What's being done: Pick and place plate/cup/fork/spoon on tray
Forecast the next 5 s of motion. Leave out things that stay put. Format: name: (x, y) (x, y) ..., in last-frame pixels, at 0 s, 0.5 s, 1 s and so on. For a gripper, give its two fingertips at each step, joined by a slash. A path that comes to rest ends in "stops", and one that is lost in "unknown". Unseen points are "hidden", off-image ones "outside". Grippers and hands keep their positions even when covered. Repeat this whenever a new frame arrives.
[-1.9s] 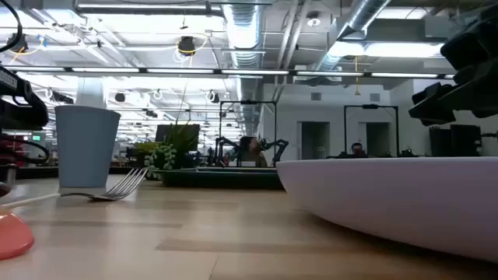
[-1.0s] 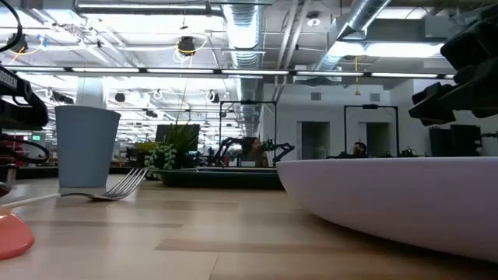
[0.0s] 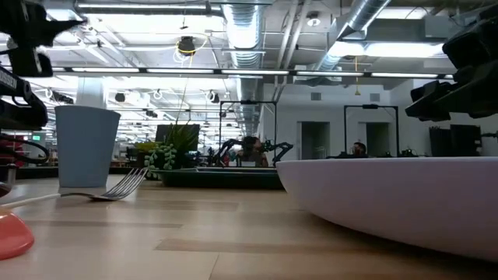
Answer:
pale pink plate: (475, 205) (475, 205) (475, 205) (475, 205) (475, 205) (475, 205) (433, 175) (363, 127) (279, 116) (240, 144) (239, 160)
robot's left gripper: (86, 19)/(82, 0) (92, 49)/(92, 33) (101, 45)/(101, 30) (107, 23)/(107, 8) (108, 13)/outside (109, 18)/outside (109, 21)/outside (109, 28)/outside (109, 31)/outside stops
robot's right gripper: (436, 111)/(407, 117) (417, 86)/(397, 104) (382, 15)/(374, 44) (368, 1)/(367, 31) (461, 93)/(471, 108) outside outside (438, 109)/(438, 109) (294, 118)/(294, 118) (285, 153)/(286, 153) (281, 162)/(281, 162)

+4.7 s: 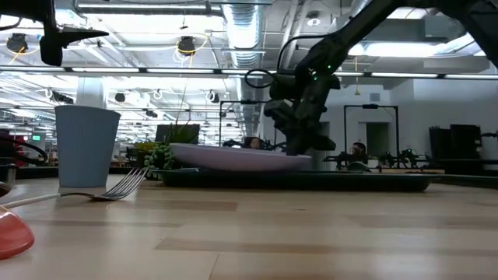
pale pink plate: (240, 158) (238, 161) (237, 164) (236, 166) stops
light blue cup: (86, 145) (86, 145) (86, 145) (86, 145) (86, 145) (86, 145) (86, 145) (86, 145) (86, 145) (101, 145) (130, 145)
robot's left gripper: (109, 32)/(109, 1) (109, 32)/(109, 2) (109, 32)/(109, 2) (109, 32)/(109, 2) (109, 28)/outside (111, 7)/outside (5, 68)/(5, 47) (17, 91)/(18, 89) (28, 116)/(28, 116) (71, 119)/(71, 119) (103, 117)/(103, 117)
robot's right gripper: (286, 163)/(286, 163) (284, 164)/(284, 164) (285, 165)/(287, 165) (281, 163)/(287, 166) (275, 143)/(288, 151) (272, 91)/(282, 101) (274, 91)/(283, 100) (279, 91)/(287, 100) (279, 92)/(287, 100) (279, 89)/(286, 97) (279, 85)/(284, 94)

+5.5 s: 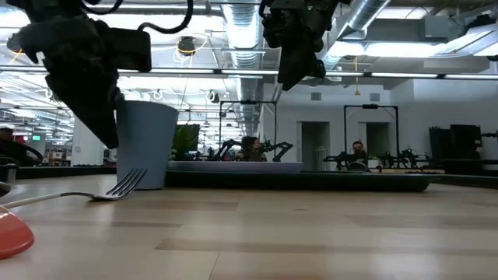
light blue cup: (145, 145) (143, 145) (158, 145) (199, 144) (210, 144) (220, 144) (230, 141) (240, 133) (243, 100) (238, 129) (235, 145)
robot's left gripper: (115, 146)/(115, 146) (86, 127)/(86, 127) (136, 120)/(136, 120) (173, 141)/(173, 141) (205, 129)/(205, 129) (169, 87)/(169, 87) (162, 63)/(162, 63) (160, 66)/(160, 66) (159, 66)/(159, 66) (158, 67)/(158, 67) (156, 69)/(156, 69)
robot's right gripper: (279, 82)/(284, 90) (278, 82)/(283, 90) (278, 80)/(283, 89) (259, 59)/(265, 73) (254, 69)/(263, 88) (237, 112)/(248, 123) (239, 129)/(248, 138) (245, 116)/(245, 117) (245, 77)/(245, 77) (244, 119)/(244, 119) (241, 143)/(242, 143)

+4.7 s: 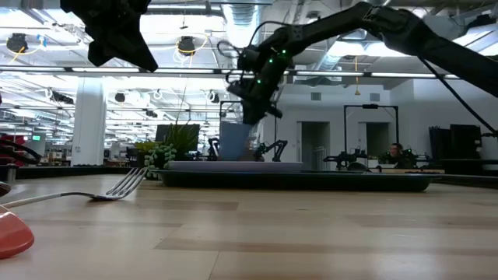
light blue cup: (234, 142) (235, 147) (234, 152) (233, 152) (233, 152) (233, 152) (233, 152) (233, 152) (233, 152) hidden (233, 152)
fork with orange handle: (39, 198) (39, 198) (39, 198) (39, 198) (39, 198) (39, 198) (39, 198) (82, 202) (143, 203) (177, 204) (177, 204)
spoon with orange handle: (3, 218) (3, 218) (3, 218) (3, 218) (5, 218) (11, 220) (17, 222) (107, 217) (232, 202) (266, 205) (266, 205)
robot's left gripper: (156, 69)/(156, 69) (156, 69)/(156, 69) (156, 69)/(156, 69) (134, 86)/(137, 82) (34, 118)/(42, 97) outside outside (114, 214)/(114, 214) (261, 214)/(261, 214) (242, 181)/(242, 181) (0, 149)/(0, 149)
robot's right gripper: (243, 129)/(243, 129) (242, 144)/(242, 144) (240, 143)/(245, 145) (239, 125)/(250, 129) (266, 74)/(275, 81) (289, 48)/(295, 57) (309, 6)/(313, 18) outside outside outside/(395, 12) (399, 19)/(406, 43)

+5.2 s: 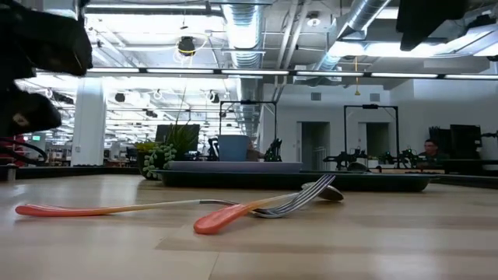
fork with orange handle: (177, 204) (177, 204) (199, 202) (205, 201) (205, 201) (234, 203) (264, 204) (296, 205) (335, 209) (373, 213) (381, 214)
spoon with orange handle: (266, 205) (266, 205) (266, 205) (266, 205) (266, 205) (274, 206) (282, 207) (301, 208) (360, 208) (420, 208) (432, 208)
robot's left gripper: outside (29, 233)/(29, 233) (216, 183)/(216, 183) (112, 140)/(112, 140) (73, 193)/(73, 193) (155, 194)/(155, 194) (259, 154)/(259, 154) (149, 178)/(149, 178) (199, 201)/(199, 201) (263, 201)/(263, 201) (283, 199)/(283, 199)
robot's right gripper: (401, 35)/(406, 55) (417, 34)/(418, 53) (439, 21)/(436, 45) (440, 18)/(435, 42) (427, 22)/(425, 44) (429, 21)/(426, 43) (431, 20)/(428, 43) (429, 20)/(427, 43) (433, 17)/(430, 41) outside outside

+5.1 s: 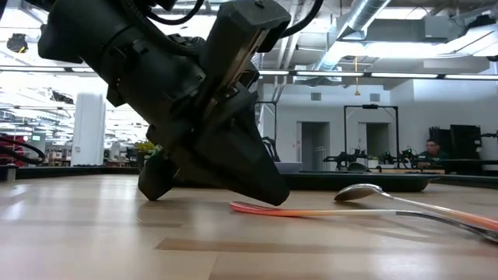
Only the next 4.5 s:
fork with orange handle: (381, 214) (381, 214) (381, 214) (373, 205) (362, 194) (370, 176) (390, 152) (410, 127) (354, 134) (337, 151)
spoon with orange handle: (432, 208) (432, 208) (432, 208) (438, 205) (435, 188) (392, 182) (330, 187) (268, 193) (255, 194) (255, 194)
robot's left gripper: (283, 199)/(283, 199) (282, 200)/(282, 200) (281, 200)/(281, 200) (281, 199)/(281, 199) (280, 201)/(280, 201) (269, 158)/(269, 158) (243, 80)/(243, 80) (197, 50)/(197, 50) (177, 49)/(177, 49) (179, 22)/(179, 22)
robot's right gripper: outside outside outside outside outside outside outside (489, 80)/(489, 80) (382, 107)/(382, 107) (347, 127)/(347, 127)

